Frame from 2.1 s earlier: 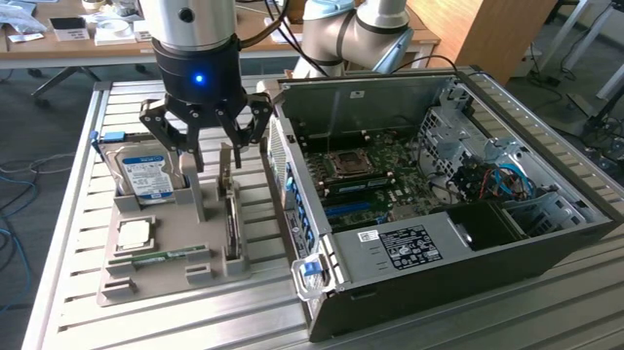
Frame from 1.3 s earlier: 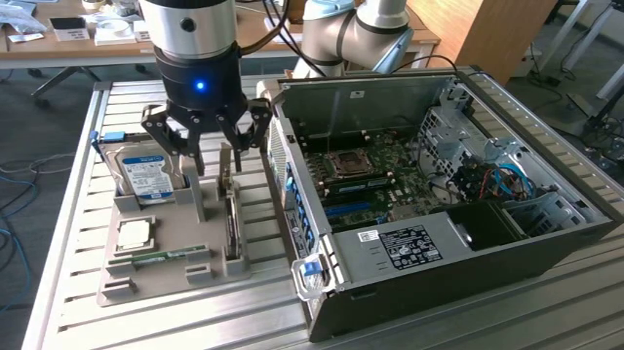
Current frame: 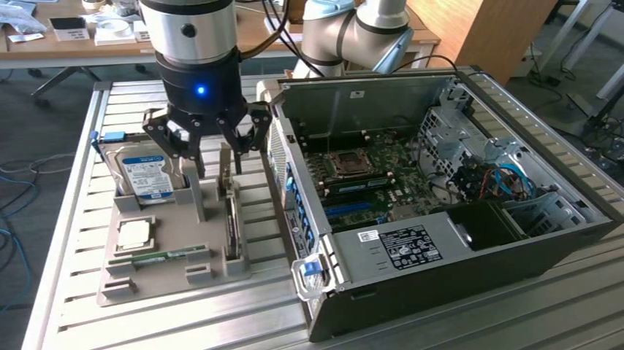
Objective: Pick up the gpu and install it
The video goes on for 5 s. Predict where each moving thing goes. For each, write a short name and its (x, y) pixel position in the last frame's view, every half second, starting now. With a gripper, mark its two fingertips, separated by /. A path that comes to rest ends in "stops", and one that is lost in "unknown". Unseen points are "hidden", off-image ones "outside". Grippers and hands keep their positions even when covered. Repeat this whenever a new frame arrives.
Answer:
gripper: (236, 169)/(203, 172) (236, 171)/(203, 174) (237, 174)/(204, 177) (237, 177)/(204, 180) (237, 181)/(205, 184) (237, 181)/(205, 184) (238, 181)/(206, 184) (238, 181)/(206, 184) (238, 184)/(207, 187) stops

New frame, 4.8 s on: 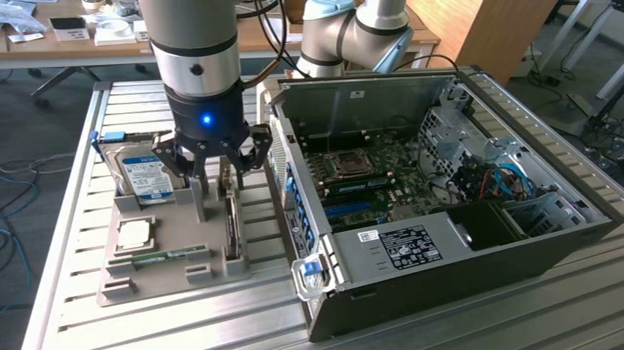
gripper: (238, 185)/(207, 188) (239, 189)/(208, 192) (240, 190)/(209, 194) (240, 192)/(210, 196) (241, 196)/(211, 200) (241, 200)/(211, 203) (241, 203)/(212, 207) (241, 204)/(212, 207) (243, 204)/(214, 207) (244, 207)/(215, 211) (244, 210)/(215, 214)

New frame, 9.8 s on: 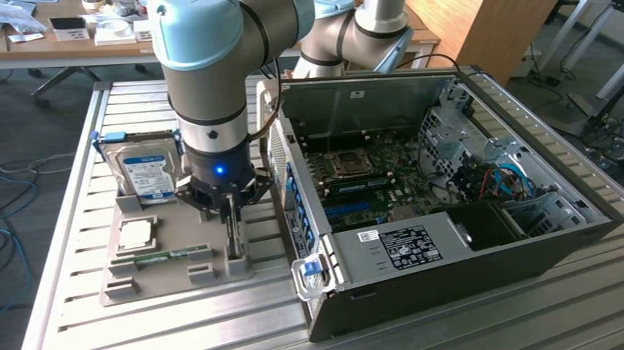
graphics card: (232, 208) (232, 208) (232, 208) (233, 208) (233, 208) (233, 206) (232, 204) (232, 201) (231, 198) (230, 192) (229, 186)
gripper: (238, 216)/(223, 218) (236, 217)/(225, 218) (236, 217)/(225, 218) (236, 217)/(225, 218) (236, 216)/(225, 218) (236, 216)/(225, 218) (236, 215)/(225, 217) (235, 211)/(224, 212) (235, 205)/(223, 206) (234, 199)/(222, 200) (233, 192)/(221, 194)

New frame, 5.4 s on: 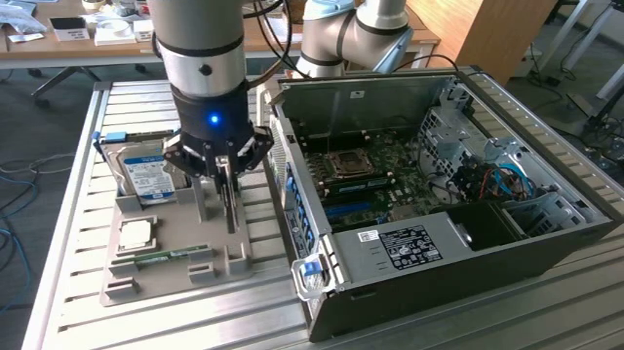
graphics card: (228, 182) (227, 173) (226, 165) (225, 158) (224, 151) (222, 143) (222, 140) (222, 137) (221, 134) (220, 126) (219, 120)
gripper: (233, 186)/(220, 188) (232, 178)/(219, 180) (231, 169)/(218, 171) (230, 162)/(217, 163) (229, 154)/(216, 155) (229, 147)/(215, 148) (228, 142)/(214, 144) (228, 142)/(214, 144) (228, 138)/(214, 140) (227, 128)/(212, 129) (226, 122)/(211, 123)

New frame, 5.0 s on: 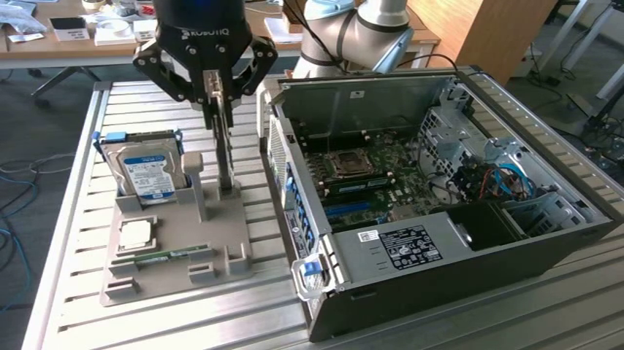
graphics card: (219, 120) (218, 116) (218, 116) (218, 116) (222, 115) (227, 115) (234, 114) (243, 113) (252, 112) (261, 111) (267, 111)
gripper: (226, 122)/(211, 123) (226, 118)/(211, 120) (226, 118)/(211, 119) (226, 118)/(211, 119) (228, 118)/(213, 119) (234, 117)/(219, 119) (240, 117)/(225, 118) (247, 116)/(233, 117) (255, 115)/(241, 117) (265, 115)/(250, 116) (277, 114)/(263, 115)

